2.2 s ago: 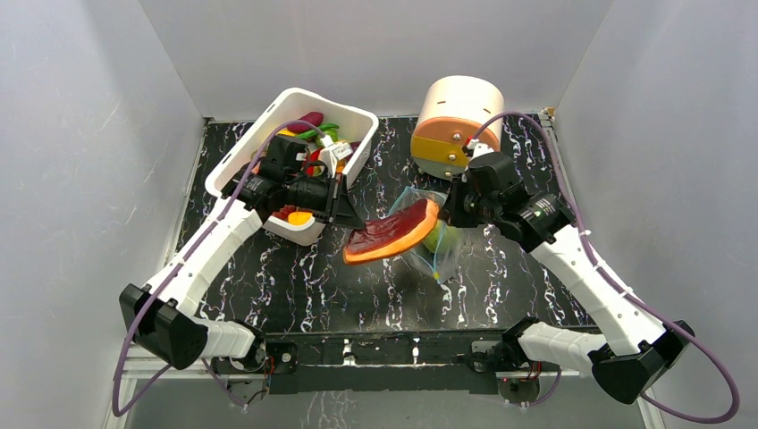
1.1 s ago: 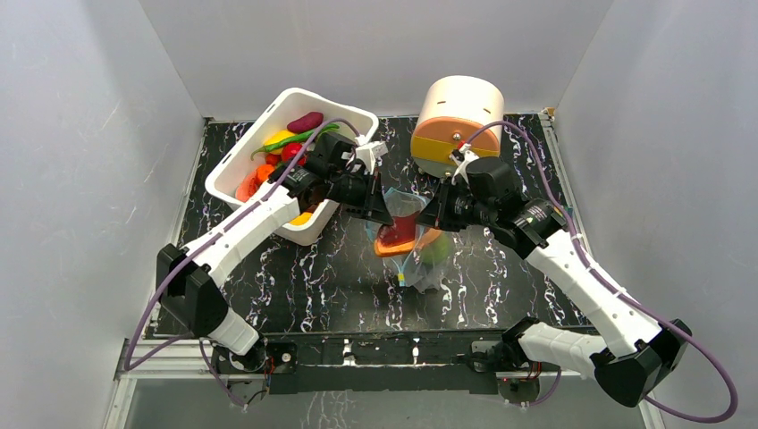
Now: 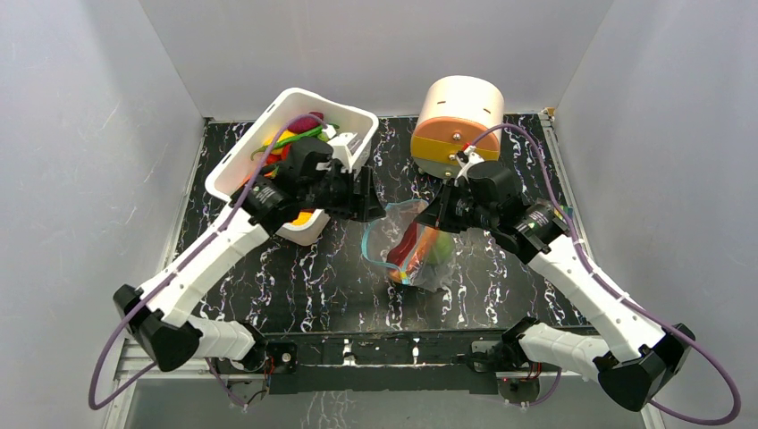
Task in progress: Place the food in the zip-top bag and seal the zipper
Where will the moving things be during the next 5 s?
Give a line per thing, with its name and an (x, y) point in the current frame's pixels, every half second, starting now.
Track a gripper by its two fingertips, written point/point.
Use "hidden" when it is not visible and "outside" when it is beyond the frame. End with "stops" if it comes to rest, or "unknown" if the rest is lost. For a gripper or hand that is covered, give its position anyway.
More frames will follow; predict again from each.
clear zip-top bag: (411, 244) (406, 243) (412, 238) (424, 236) (425, 244) (424, 248) stops
red and orange toy slab: (410, 249) (405, 244) (415, 248) (431, 240) (431, 246) (428, 250) stops
bunch of red grapes: hidden hidden hidden hidden hidden (291, 200) (292, 200) (292, 200) (295, 197) (296, 187) (299, 173)
robot's left gripper: (363, 209)/(384, 214) (355, 240)/(368, 242) (389, 216)/(389, 216) (383, 212)/(400, 215) (346, 185)/(379, 194) (301, 169)/(325, 170) (284, 181)/(308, 179) (285, 197)/(309, 196) (296, 200)/(301, 200) (296, 195)/(299, 195) (292, 185)/(295, 185)
robot's right gripper: (417, 219)/(417, 219) (420, 214)/(420, 214) (427, 219)/(427, 219) (443, 208)/(443, 208) (441, 219)/(441, 219) (436, 221)/(436, 221) (437, 223)/(437, 223) (432, 224)/(432, 224) stops

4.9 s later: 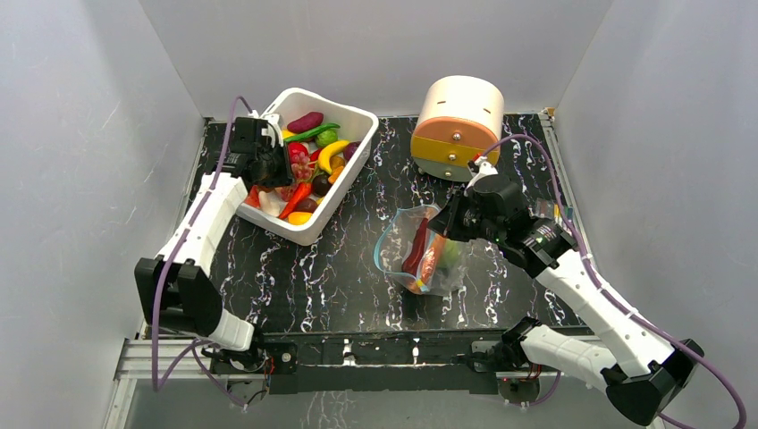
clear zip-top bag: (420, 250) (419, 247) (416, 245) (412, 242) (405, 238) (399, 235) (399, 235) (398, 238) (399, 240) stops
red and orange toy slab: (424, 251) (422, 251) (420, 250) (417, 249) (410, 246) (403, 243) (404, 245) (403, 247) stops
round green toy vegetable: (444, 255) (443, 252) (441, 250) (437, 249) (427, 249) (417, 249) (417, 247) (418, 249) (419, 251) stops
bunch of red grapes: (296, 177) (308, 163) (331, 176) (367, 191) (384, 199) (390, 208) (391, 221) (390, 226) (390, 229) (392, 232) (394, 236)
robot's left gripper: (291, 181)/(294, 181) (302, 171)/(305, 171) (328, 186)/(330, 186) (366, 202)/(367, 202) (382, 209)/(384, 208) (387, 220)/(388, 220) (384, 234)/(386, 233) (383, 238)/(385, 237) (379, 235)/(388, 235) (364, 219)/(381, 221) (347, 225)/(368, 229)
robot's right gripper: (430, 223)/(430, 223) (425, 218)/(425, 218) (421, 215)/(421, 215) (417, 211)/(417, 211) (417, 206)/(417, 206) (416, 205)/(416, 205) (411, 205)/(411, 205) (410, 206)/(410, 206) (409, 207)/(409, 207) (411, 208)/(411, 208) (415, 211)/(415, 211)

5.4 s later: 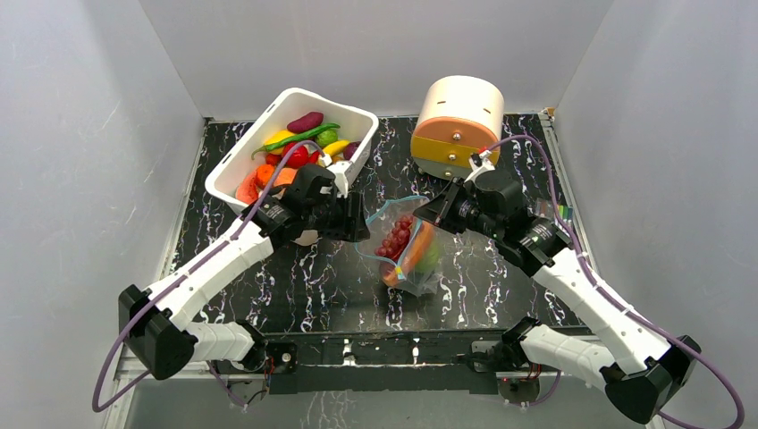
clear zip-top bag: (404, 244) (407, 240) (412, 240) (420, 244) (431, 251) (440, 256) (439, 259) (439, 260) (439, 258) stops
red and orange toy slab: (409, 252) (412, 253) (417, 254) (424, 254) (435, 258) stops
round green toy vegetable: (424, 256) (419, 255) (426, 257) (438, 261) (453, 265) (467, 269) stops
bunch of red grapes: (396, 238) (401, 235) (407, 235) (415, 238) (424, 243) stops
robot's left gripper: (353, 232)/(368, 235) (383, 227)/(383, 227) (389, 223)/(389, 223) (391, 225)/(394, 226) (373, 214)/(400, 217) (331, 195)/(364, 201) (290, 180)/(313, 179) (268, 180)/(297, 178) (274, 176)/(300, 176) stops
robot's right gripper: (416, 212)/(416, 212) (419, 216)/(419, 216) (431, 207)/(431, 207) (441, 216)/(441, 216) (455, 223)/(455, 223) (448, 224)/(448, 224) (446, 227)/(446, 227) (446, 227)/(446, 227) (444, 226)/(444, 226) stops

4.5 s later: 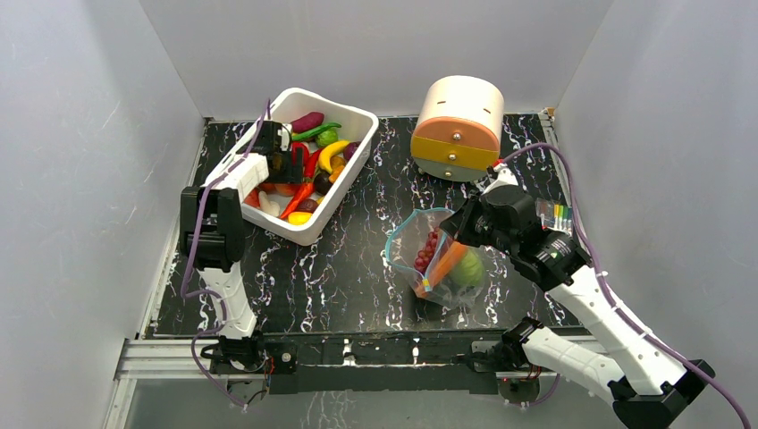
clear zip-top bag: (438, 257) (434, 256) (434, 255) (434, 255) (433, 255) (432, 254) (429, 253) (423, 251) (426, 252) (422, 251) (417, 250)
red and orange toy slab: (442, 264) (439, 263) (438, 262) (438, 262) (438, 262) (436, 262) (432, 260) (425, 257) stops
round green toy vegetable: (467, 269) (465, 269) (463, 269) (463, 269) (462, 269) (460, 268) (455, 266) (444, 264) stops
bunch of red grapes: (428, 251) (426, 248) (425, 248) (425, 248) (425, 247) (423, 246) (420, 246) (413, 246) stops
toy peach: (285, 185) (286, 182) (287, 182) (294, 181) (321, 187) (370, 207) (394, 222) (405, 232) (406, 238) stops
robot's left gripper: (276, 181)/(298, 182) (279, 180)/(297, 180) (277, 183)/(296, 181) (279, 181)/(298, 178) (312, 189)/(328, 188) (365, 209)/(378, 211) (389, 226)/(400, 229) (396, 234)/(409, 238) (395, 239)/(411, 243) (392, 231)/(413, 237) (364, 219)/(386, 225)
robot's right gripper: (442, 224)/(442, 224) (440, 222)/(440, 222) (441, 221)/(441, 221) (441, 221)/(441, 221) (441, 221)/(441, 221) (439, 220)/(439, 220) (437, 219)/(437, 219) (431, 218)/(431, 218) stops

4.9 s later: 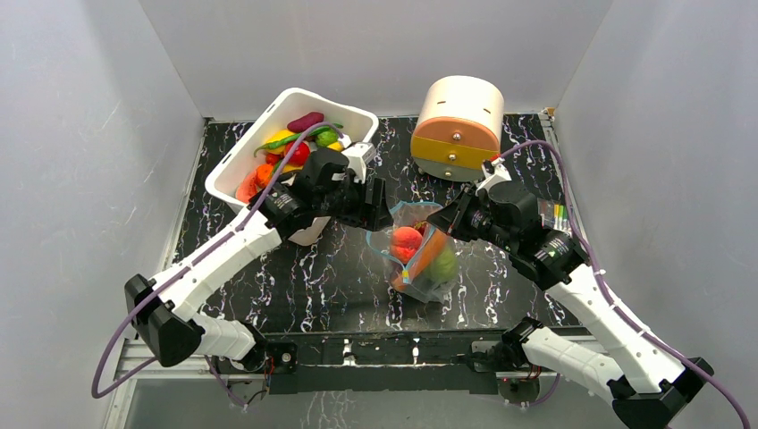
clear zip-top bag: (417, 250) (418, 250) (419, 247) (421, 239) (423, 234) (425, 240) (429, 245) (435, 251) (430, 255) stops
red and orange toy slab: (420, 257) (421, 258) (422, 258) (424, 254) (424, 251) (428, 253) (434, 255) (439, 258) (435, 261) stops
round green toy vegetable: (439, 265) (440, 265) (436, 267) (433, 261) (429, 257) (439, 260) (451, 263) (460, 266) (455, 267) stops
bunch of red grapes: (412, 244) (412, 244) (410, 247) (413, 238) (413, 229) (417, 236) (424, 242) (432, 240) (428, 242) stops
toy peach: (407, 243) (409, 245) (417, 243) (425, 235) (430, 229) (432, 232) (430, 237) (413, 251) (410, 258) stops
robot's left gripper: (370, 215)/(392, 222) (371, 229)/(385, 233) (400, 229)/(400, 229) (406, 223)/(406, 223) (402, 216)/(402, 216) (401, 221)/(401, 221) (387, 219)/(402, 222) (348, 195)/(379, 202) (300, 172)/(325, 171) (289, 162)/(304, 161) (302, 168)/(312, 168)
robot's right gripper: (429, 217)/(429, 217) (430, 217)/(430, 217) (432, 220)/(432, 220) (441, 218)/(441, 218) (449, 214)/(449, 214) (451, 216)/(451, 216) (451, 217)/(451, 217) (448, 221)/(448, 221) (445, 224)/(445, 224) stops

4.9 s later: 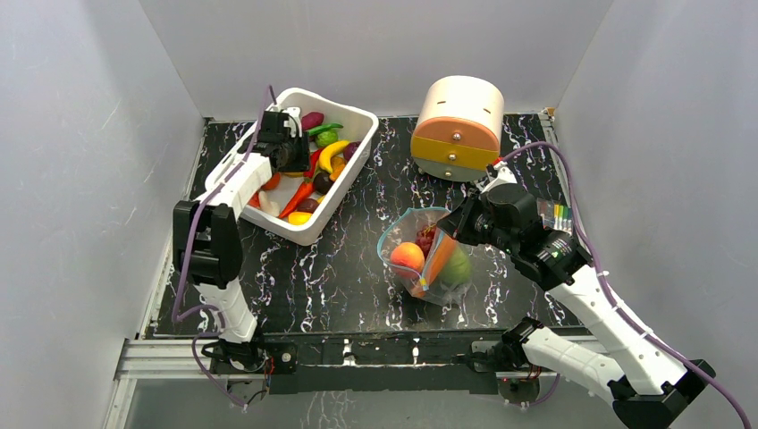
clear zip-top bag: (426, 255) (426, 254) (426, 254) (427, 253) (430, 248) (435, 240) (434, 243) (432, 243) (427, 239) stops
red and orange toy slab: (432, 262) (432, 261) (432, 261) (433, 260) (438, 254) (442, 247) (441, 249) (438, 249) (434, 246) stops
round green toy vegetable: (452, 267) (452, 266) (452, 265) (453, 265) (456, 261) (462, 251) (459, 251) (457, 251) (452, 247) stops
bunch of red grapes: (424, 243) (423, 242) (423, 242) (424, 241) (429, 236) (432, 228) (431, 230) (427, 230) (423, 226) stops
toy peach: (406, 260) (405, 259) (405, 258) (406, 257) (410, 250) (415, 244) (414, 249) (412, 250) (408, 245) stops
red chili pepper: (311, 164) (311, 164) (312, 163) (313, 159) (313, 155) (315, 166) (331, 175) (366, 190) (386, 206) (389, 209) (394, 214)
robot's left gripper: (299, 165)/(309, 165) (303, 173)/(315, 174) (306, 175)/(313, 175) (307, 179)/(310, 179) (302, 175)/(306, 175) (300, 192)/(304, 192) (311, 200)/(315, 200) (346, 221)/(349, 222) (356, 228)/(359, 229) (355, 229)/(358, 231) (363, 234)/(366, 236)
robot's right gripper: (440, 222)/(440, 222) (438, 222)/(438, 222) (437, 221)/(437, 221) (438, 221)/(438, 221) (450, 213)/(450, 213) (449, 209)/(449, 209) (448, 211)/(448, 211) (442, 208)/(442, 208) (442, 205)/(442, 205) (440, 205)/(440, 205) (436, 207)/(436, 207)

